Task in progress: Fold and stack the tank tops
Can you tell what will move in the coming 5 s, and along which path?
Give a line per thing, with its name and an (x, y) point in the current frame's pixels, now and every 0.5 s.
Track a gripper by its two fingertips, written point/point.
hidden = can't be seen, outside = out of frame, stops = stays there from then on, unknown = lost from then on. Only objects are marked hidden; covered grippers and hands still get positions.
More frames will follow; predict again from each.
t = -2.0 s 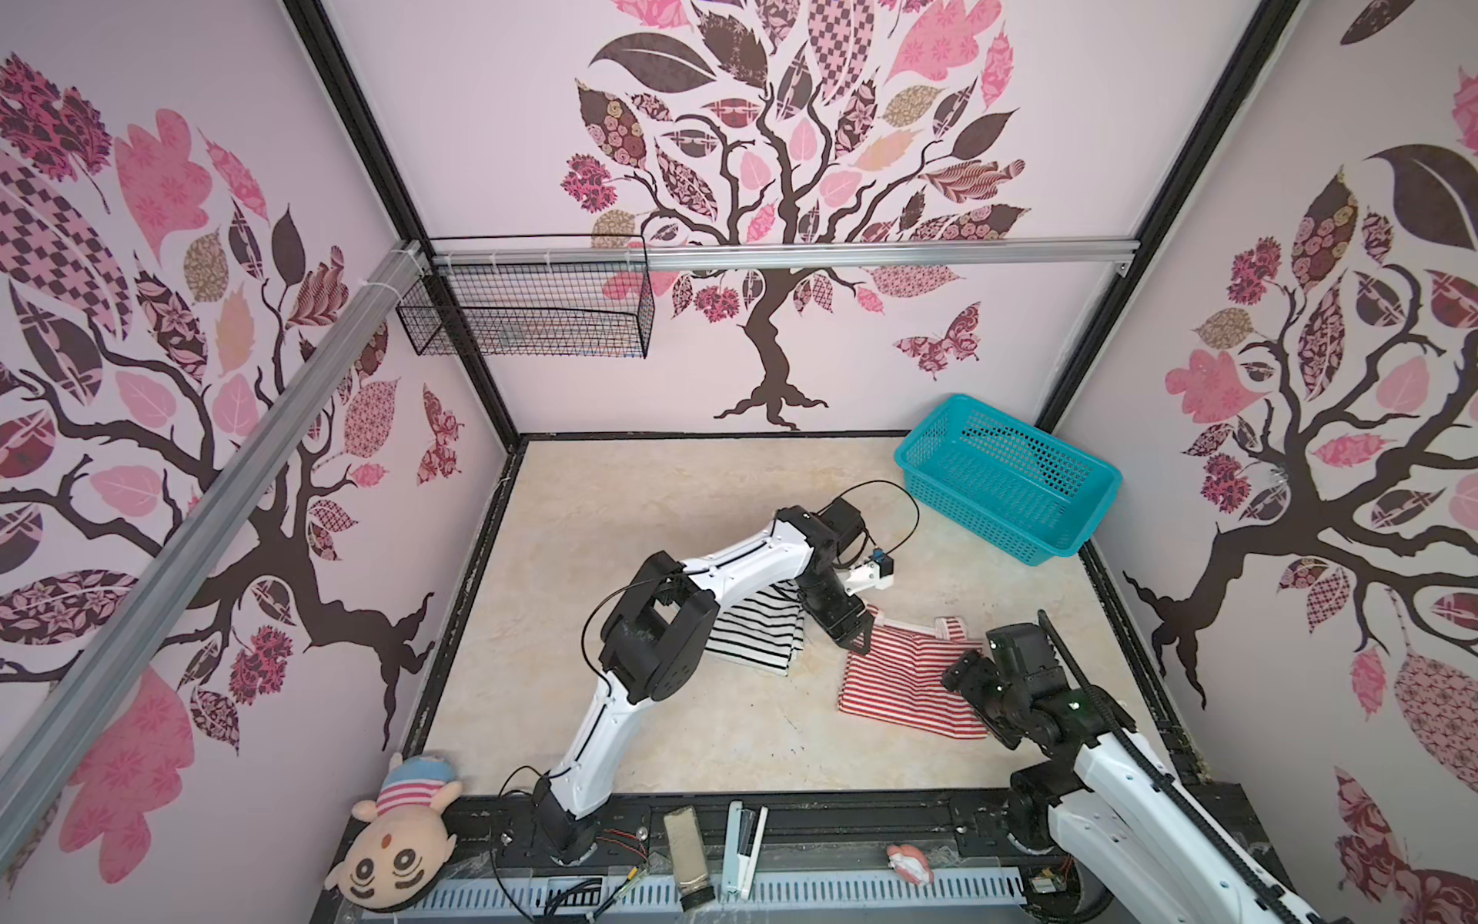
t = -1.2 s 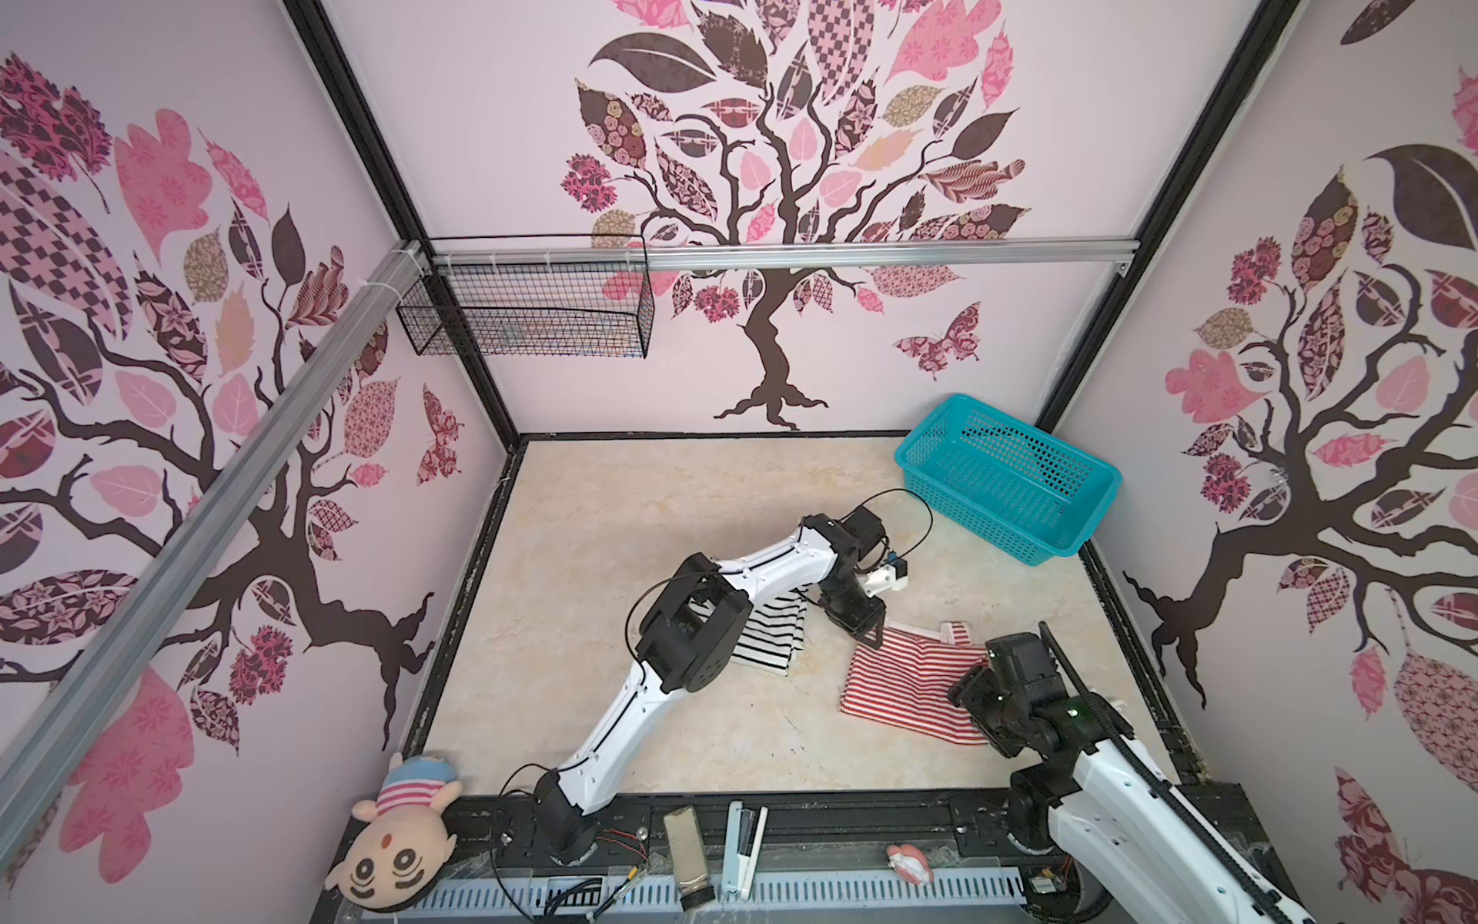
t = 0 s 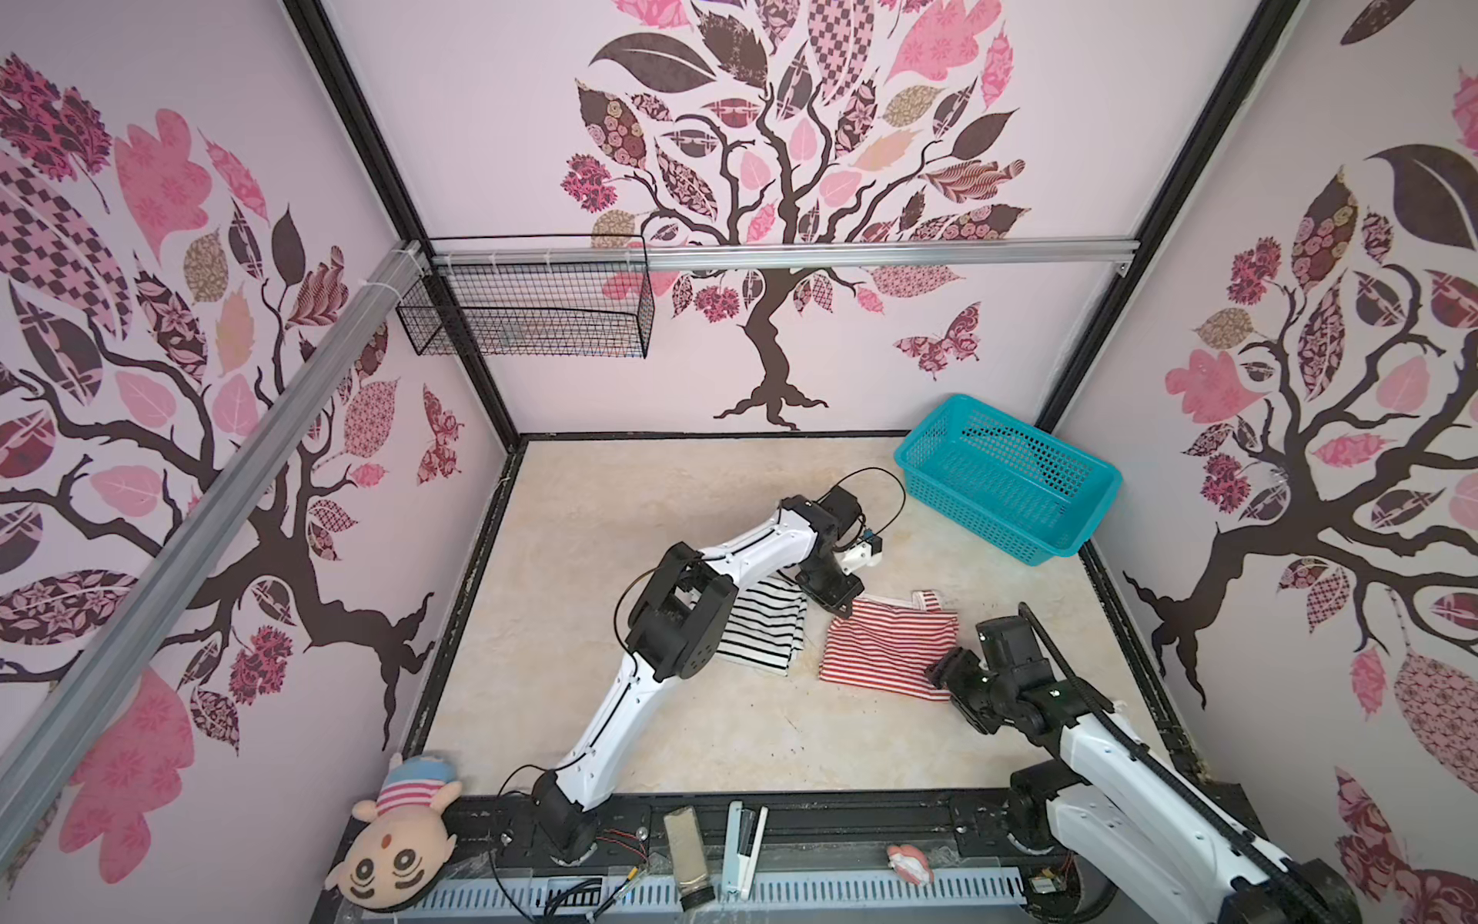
red-and-white striped tank top: (889, 647) (891, 644) (871, 610) (799, 559) (764, 580) (738, 597) (744, 603) (739, 615) stops
left gripper: (841, 617)/(852, 608) (847, 610)/(859, 601) (834, 573)/(847, 561) (762, 520)/(776, 508) (726, 543)/(737, 531) (698, 563)/(708, 552) (703, 572)/(712, 561) (704, 576)/(715, 567) (699, 572)/(711, 562) (692, 571)/(705, 560) (695, 589)/(708, 579)
right gripper: (926, 672)/(940, 688) (938, 679)/(947, 693) (912, 635)/(921, 649) (838, 601)/(847, 612) (805, 611)/(814, 624) (781, 620)/(790, 633) (786, 626)/(796, 640) (776, 648)/(785, 661) (780, 640)/(789, 655) (783, 616)/(793, 634) (779, 631)/(789, 647)

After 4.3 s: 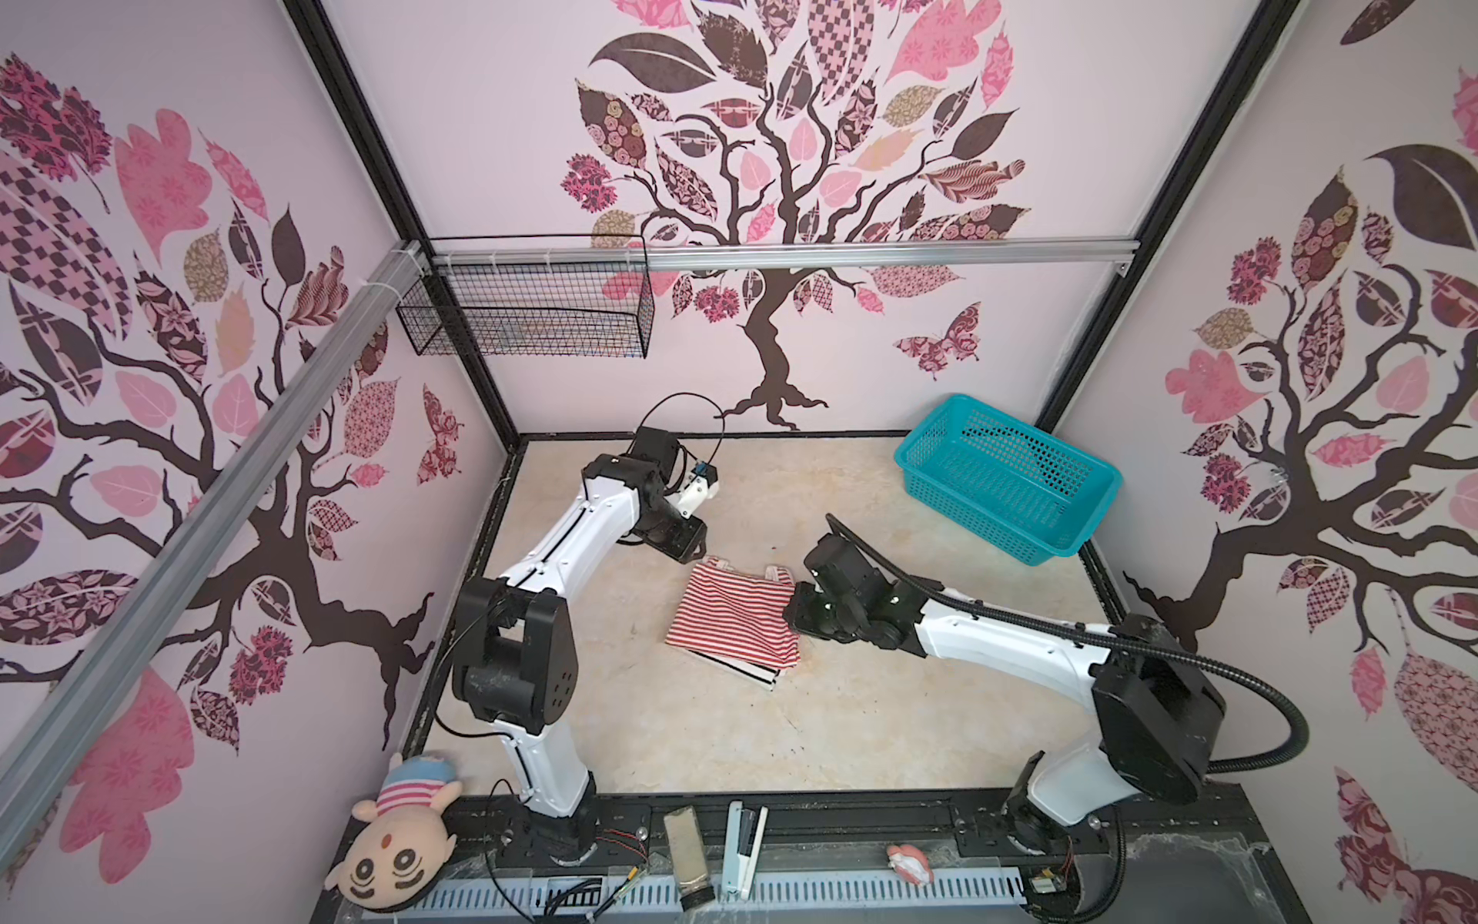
left gripper: (691, 564)/(704, 552) (694, 582)/(707, 571) (697, 600)/(709, 590) (698, 612)/(709, 603) (688, 601)/(699, 591) (670, 599)/(684, 590) (667, 626)/(679, 615) (651, 620)/(660, 606) (624, 590)/(628, 573) stops
right gripper: (785, 610)/(794, 628) (781, 625)/(790, 642) (777, 640)/(786, 655) (775, 650)/(785, 664) (781, 641)/(793, 658) (792, 629)/(805, 647) (786, 628)/(797, 641) (808, 592)/(818, 606) (858, 536)/(866, 553) (892, 531)/(896, 555) (922, 540)/(921, 571)

